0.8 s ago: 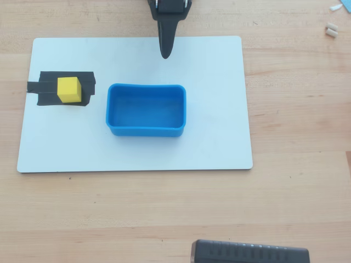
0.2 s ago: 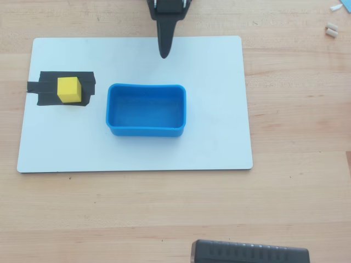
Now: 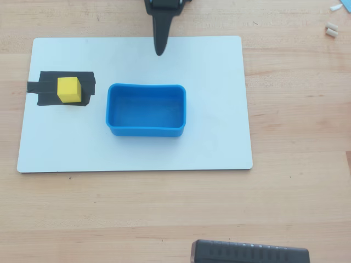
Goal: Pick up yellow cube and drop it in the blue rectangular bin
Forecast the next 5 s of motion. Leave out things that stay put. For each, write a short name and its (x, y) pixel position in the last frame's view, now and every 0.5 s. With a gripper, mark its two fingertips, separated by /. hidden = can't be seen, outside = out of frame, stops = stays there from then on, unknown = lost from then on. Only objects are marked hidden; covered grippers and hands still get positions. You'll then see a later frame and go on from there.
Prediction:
yellow cube: (69, 90) (69, 90) (69, 90) (69, 90) (69, 90) (69, 90) (69, 89) (71, 84) (79, 73) (119, 81) (146, 98)
gripper: (159, 55)/(159, 55) (132, 38)/(132, 38) (89, 47)/(89, 47) (76, 73)/(76, 73) (60, 73)/(55, 93) (65, 70)/(58, 103) (71, 81)/(66, 111) (77, 83)/(75, 99) (88, 70)/(85, 87) (137, 72)/(138, 88) (148, 91)/(149, 105)

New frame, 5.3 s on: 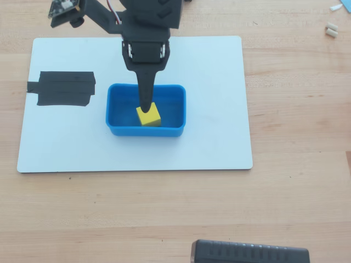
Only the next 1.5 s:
gripper: (145, 90)/(146, 111) (158, 63)/(158, 66) (161, 53)/(161, 53) (161, 58)/(161, 58)

